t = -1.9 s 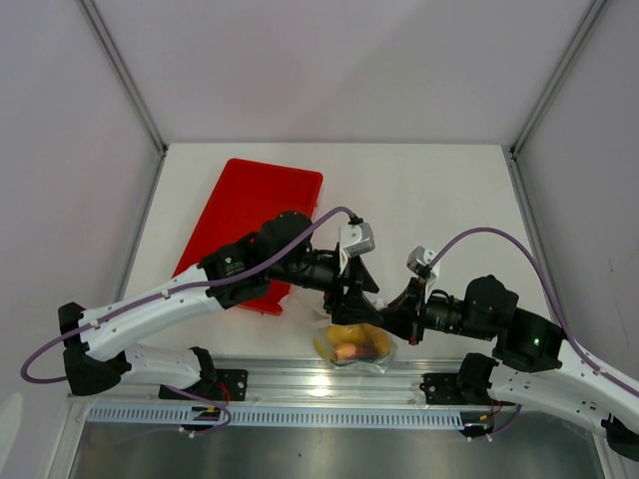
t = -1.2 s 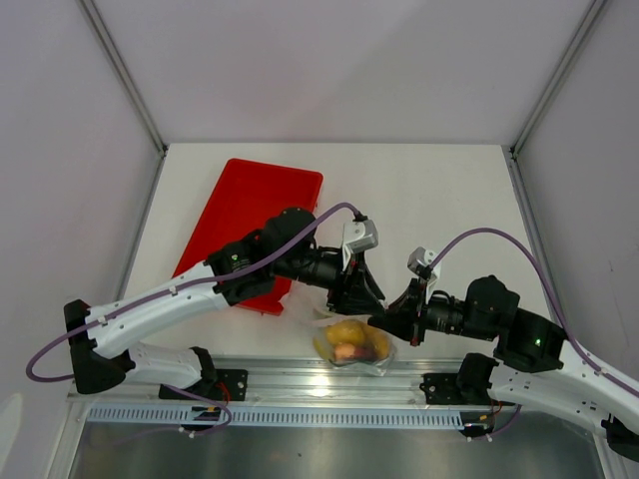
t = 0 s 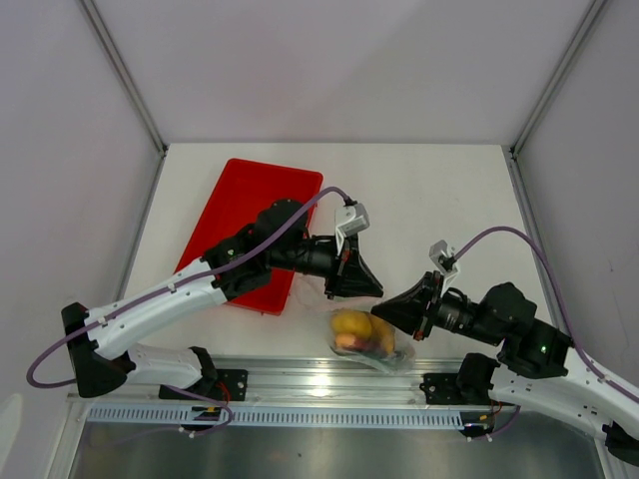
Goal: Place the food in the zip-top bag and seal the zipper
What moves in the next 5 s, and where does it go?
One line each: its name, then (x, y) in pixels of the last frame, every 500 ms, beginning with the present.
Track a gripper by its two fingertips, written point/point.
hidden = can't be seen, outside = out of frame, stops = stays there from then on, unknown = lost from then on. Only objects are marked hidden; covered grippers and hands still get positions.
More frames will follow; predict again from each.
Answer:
clear zip-top bag of food: (358, 328) (357, 328) (357, 328) (357, 327) (356, 327) (356, 325) (356, 320) (356, 318) (354, 320) (362, 313) (369, 311)
robot's left gripper: (383, 290)/(383, 290) (381, 295)/(381, 295) (381, 298)/(381, 298) (379, 296)/(380, 302) (377, 289)/(379, 302) (377, 298)/(377, 298) (377, 291)/(377, 291) (374, 292)/(374, 292) (373, 295)/(373, 295) (373, 282)/(373, 282) (369, 281)/(369, 281)
robot's right gripper: (371, 308)/(371, 308) (368, 313)/(371, 306) (366, 307)/(366, 307) (365, 304)/(365, 304) (365, 305)/(365, 305) (366, 305)/(366, 305) (373, 296)/(373, 296) (375, 297)/(375, 296) (359, 306)/(359, 306) (380, 278)/(380, 278) (387, 276)/(387, 276)

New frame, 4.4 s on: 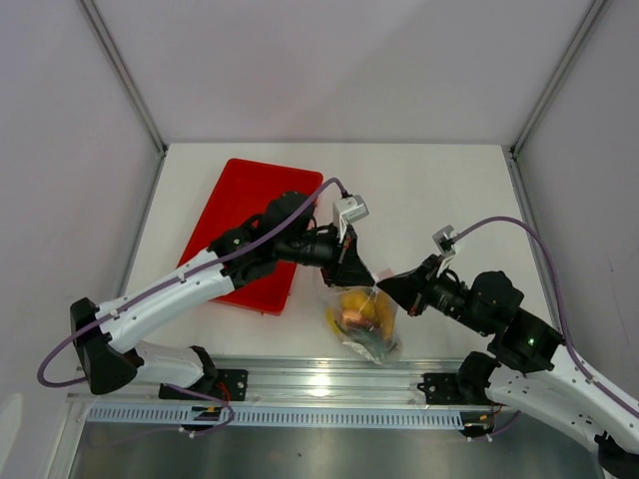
clear zip-top bag of food: (361, 313) (369, 310) (363, 313) (357, 314) (349, 314) (347, 314) (349, 315) (355, 317) (362, 318) (363, 321) (360, 326)
robot's left gripper: (374, 282)/(374, 282) (370, 280)/(370, 280) (360, 282)/(360, 282) (354, 292)/(354, 292) (353, 296)/(353, 296) (353, 298)/(353, 298) (353, 298)/(353, 298) (356, 294)/(356, 294) (355, 293)/(355, 293) (352, 297)/(352, 297) (346, 302)/(346, 302)
robot's right gripper: (378, 280)/(378, 280) (386, 275)/(386, 275) (377, 289)/(377, 289) (375, 307)/(382, 293) (364, 301)/(371, 284) (363, 299)/(365, 292) (364, 296)/(364, 296) (379, 287)/(379, 287) (389, 281)/(389, 281) (390, 290)/(394, 286) (362, 295)/(367, 284)

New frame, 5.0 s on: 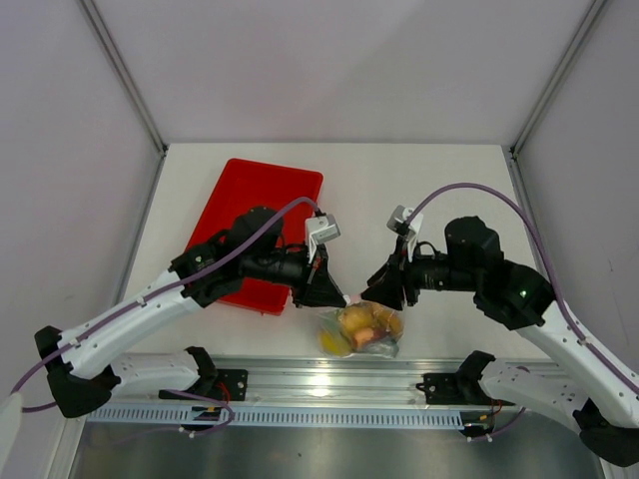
clear zip-top bag of food: (359, 326) (356, 328) (356, 328) (361, 321) (375, 311) (374, 315) (374, 316) (374, 318) (377, 314) (384, 309) (397, 286)
robot's left gripper: (346, 302)/(346, 302) (344, 305)/(344, 305) (344, 305)/(344, 305) (344, 300)/(344, 300) (343, 298)/(343, 298) (339, 303)/(339, 303) (337, 306)/(337, 306) (336, 306)/(336, 306) (339, 300)/(339, 300) (339, 297)/(339, 297) (321, 276)/(335, 306)
robot's right gripper: (362, 295)/(367, 284) (359, 298)/(361, 290) (367, 301)/(368, 298) (376, 283)/(376, 283) (403, 277)/(404, 276) (388, 283)/(398, 262) (347, 302)/(350, 289) (352, 301)/(352, 300) (371, 281)/(371, 281) (392, 282)/(392, 282) (397, 259)/(397, 259)

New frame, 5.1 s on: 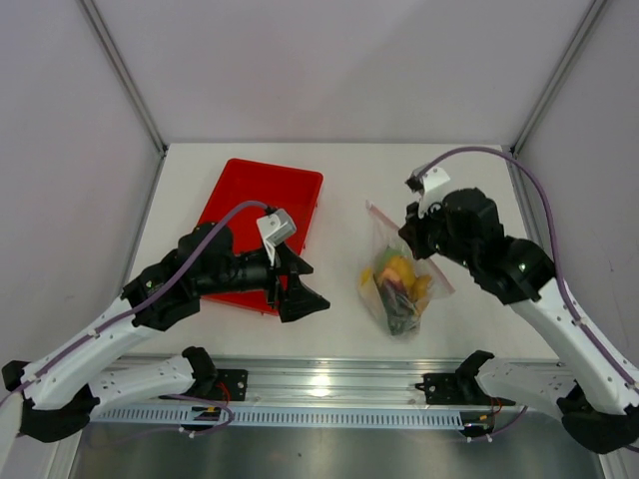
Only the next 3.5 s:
clear zip-top bag of food: (401, 276) (460, 198) (455, 234) (432, 244) (424, 243) stops
robot's left gripper: (314, 271)/(330, 302) (311, 281)/(326, 311) (310, 288)/(324, 319) (304, 292)/(318, 323) (301, 295)/(317, 323) (299, 292)/(317, 318) (292, 276)/(316, 291) (271, 242)/(295, 239)
robot's right gripper: (402, 231)/(402, 231) (477, 160)/(477, 160) (448, 189)/(448, 189) (396, 220)/(396, 220) (376, 233)/(380, 232) (365, 221)/(392, 216) (391, 231)/(427, 229) (429, 252)/(465, 263)

